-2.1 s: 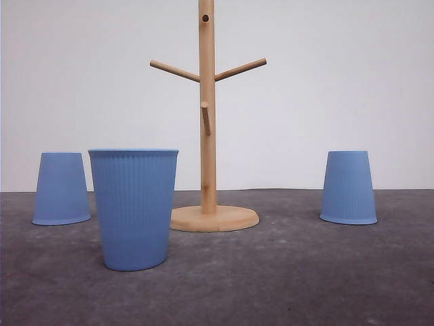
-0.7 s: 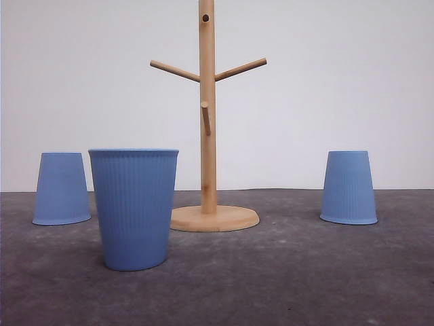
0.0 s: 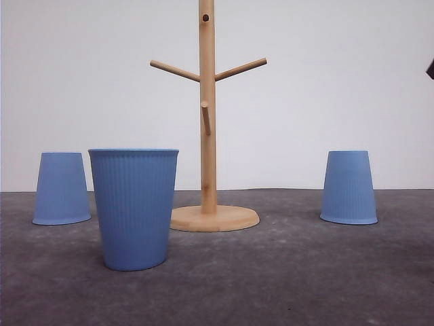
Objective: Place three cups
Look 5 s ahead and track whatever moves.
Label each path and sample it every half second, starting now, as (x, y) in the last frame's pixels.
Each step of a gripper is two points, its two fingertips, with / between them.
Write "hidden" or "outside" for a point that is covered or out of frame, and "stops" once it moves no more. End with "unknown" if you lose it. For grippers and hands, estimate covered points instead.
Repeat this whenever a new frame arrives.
blue ribbed cup: (62, 189) (62, 189) (62, 189) (62, 189) (62, 186) (62, 182) (62, 179) (84, 104) (107, 56) (150, 58) (155, 69)
robot's left gripper: outside outside outside/(8, 84) (23, 132)/(61, 125) (45, 164)/(82, 159) (51, 174)/(73, 171) (50, 162)/(71, 159) (57, 85)/(72, 68) (100, 54)/(111, 36) (133, 62)/(145, 44) (141, 74)/(155, 56)
robot's right gripper: (428, 74)/(429, 75) (414, 67)/outside stops

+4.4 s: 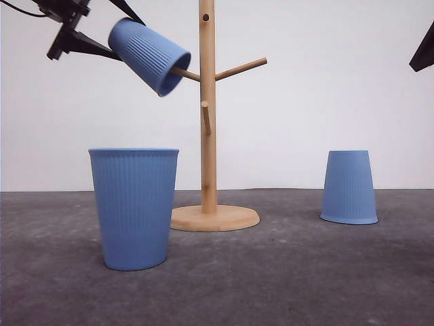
blue ribbed cup: (149, 57) (154, 68) (160, 78) (160, 82) stops
robot's left gripper: (130, 57)/(142, 38) (141, 74)/(154, 57) (137, 80)/(157, 54) (136, 82)/(158, 54) (132, 87)/(159, 54) (109, 92)/(140, 60) (55, 29)/(84, 12) (2, 95)/(37, 81) outside/(30, 98) stops
robot's right gripper: (413, 67)/outside (413, 67)/outside (413, 67)/outside (413, 67)/outside (413, 67)/outside (413, 67)/outside (413, 67)/outside (415, 68)/outside (400, 96)/outside (335, 116)/(373, 127) (325, 169)/(360, 175)

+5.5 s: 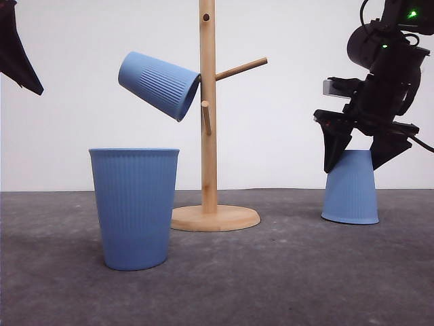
blue ribbed cup: (351, 188) (329, 85) (308, 29) (282, 48) (264, 64) (257, 74) (256, 82) stops
robot's left gripper: outside/(30, 98) outside/(30, 98) outside/(29, 98) outside/(29, 98) outside/(30, 98) outside/(30, 98) outside/(30, 98) outside/(27, 102) outside/(36, 85) (30, 128)/(73, 106) (67, 184)/(110, 168)
robot's right gripper: (332, 174)/(351, 177) (319, 71)/(336, 83) (308, 3)/(317, 24) (275, 28)/(284, 49) (261, 42)/(270, 61) (256, 46)/(270, 75) (257, 45)/(272, 76) (310, 32)/(332, 58) (366, 74)/(397, 93) (398, 101)/outside (400, 102)/outside

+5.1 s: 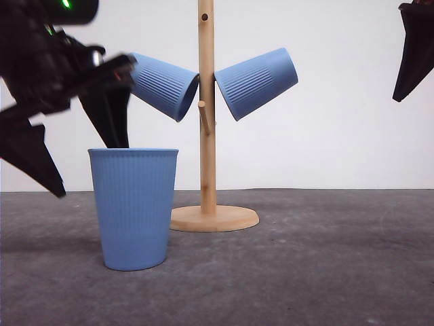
blue ribbed cup: (134, 208) (143, 183) (149, 56) (191, 16) (247, 2) (255, 0) (262, 5) (281, 25) (213, 45) (205, 81) (201, 94)
robot's left gripper: (71, 197)/(115, 181) (126, 188)/(126, 188) (131, 83)/(131, 83) (176, 42)/(176, 42) (218, 22)/(218, 22) (219, 20)/(219, 20) (195, 49)/(215, 8) (120, 46)/(141, 6) (90, 3)/outside stops
robot's right gripper: (400, 102)/outside (386, 95)/(419, 115) outside/(323, 58) outside/(276, 42) outside/(262, 34) outside/(259, 23) outside/(281, 40) (281, 2)/(303, 50) (195, 10)/(209, 52) (188, 60)/(197, 90) (181, 86)/(187, 112)

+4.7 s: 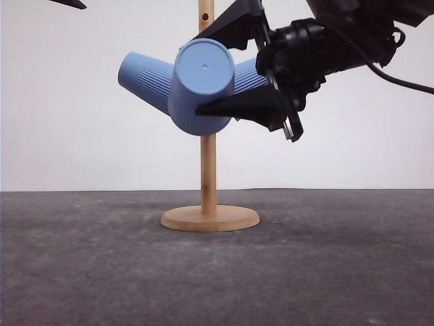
blue ribbed cup: (201, 87) (201, 99) (201, 114) (201, 126) (200, 121) (203, 131) stops
robot's left gripper: (90, 3)/outside (90, 3)/outside (90, 3)/outside (90, 3)/outside (90, 3)/outside (89, 3)/outside (78, 14)/outside (29, 31)/(53, 10) outside/(4, 68) outside outside
robot's right gripper: (184, 65)/(191, 93) (182, 90)/(186, 116) (182, 81)/(188, 118) (183, 79)/(188, 118) (184, 48)/(187, 88) (187, 77)/(196, 118) (223, 40)/(240, 77) (381, 44)/(408, 51) (428, 96)/outside outside outside

